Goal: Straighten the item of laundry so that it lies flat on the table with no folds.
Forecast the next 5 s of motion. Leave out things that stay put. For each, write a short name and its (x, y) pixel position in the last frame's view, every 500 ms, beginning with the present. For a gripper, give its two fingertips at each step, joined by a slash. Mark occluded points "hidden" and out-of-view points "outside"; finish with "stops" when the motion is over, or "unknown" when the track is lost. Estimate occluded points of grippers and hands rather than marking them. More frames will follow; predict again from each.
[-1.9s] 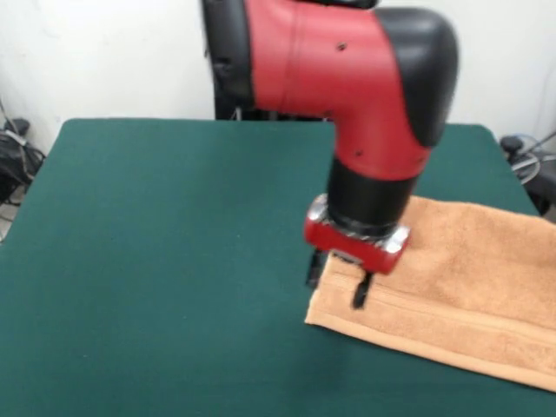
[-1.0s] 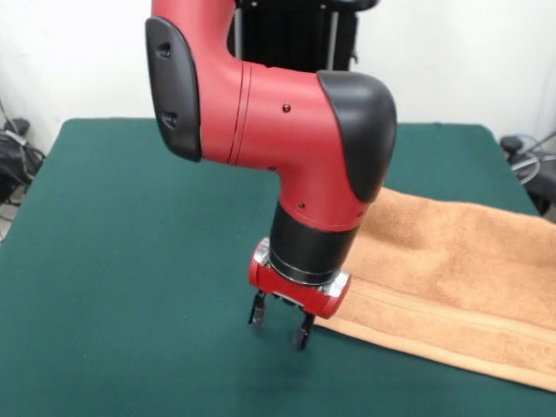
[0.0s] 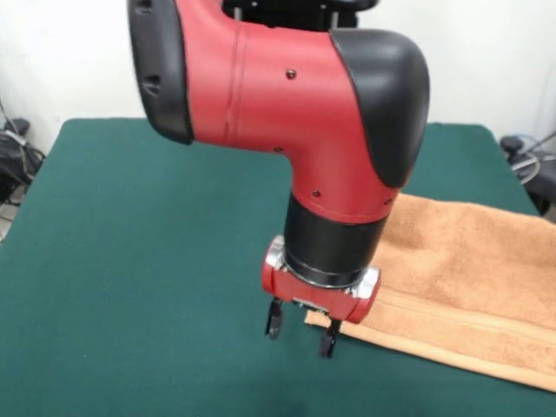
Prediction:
robot gripper: (272, 338)/(326, 357) (183, 398)/(242, 411) (190, 369)/(244, 379) (231, 343)/(282, 350) (266, 324)/(316, 329) (261, 319)/(309, 324) (260, 291)/(306, 297) (270, 267)/(314, 272) (296, 251)/(342, 258) (320, 247)/(366, 255) (313, 264)/(357, 272)

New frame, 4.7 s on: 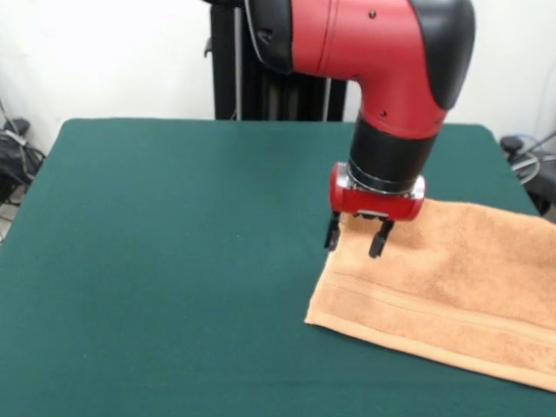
orange towel: (451, 283) (450, 284) (449, 285) (450, 285) (450, 286) (450, 286) (448, 286) (444, 288) (441, 288) (434, 289) (421, 291)
robot gripper: (329, 249)/(374, 256) (302, 275)/(346, 283) (301, 278)/(344, 286) (314, 282)/(343, 288) (327, 286)/(342, 288) (326, 287)/(342, 289) (323, 289)/(339, 290) (317, 291)/(334, 292) (314, 291)/(331, 293) (307, 291)/(323, 292) (293, 291)/(309, 292)

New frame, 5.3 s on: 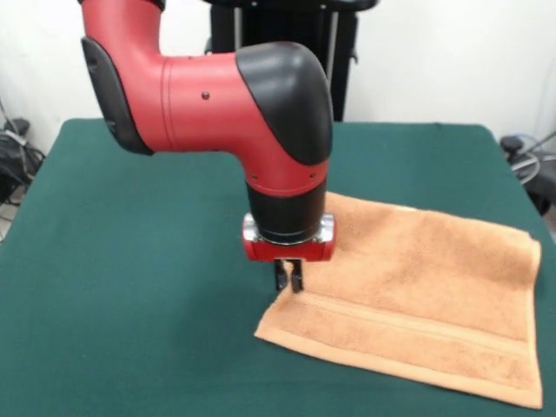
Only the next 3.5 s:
orange towel: (410, 292) (365, 297) (336, 304) (318, 309) (314, 312) stops
robot gripper: (281, 291)/(297, 292) (228, 301)/(246, 303) (194, 306)/(211, 308) (174, 309)/(192, 313) (157, 310)/(198, 316) (137, 316)/(186, 323) (119, 320)/(173, 327) (112, 320)/(167, 327)

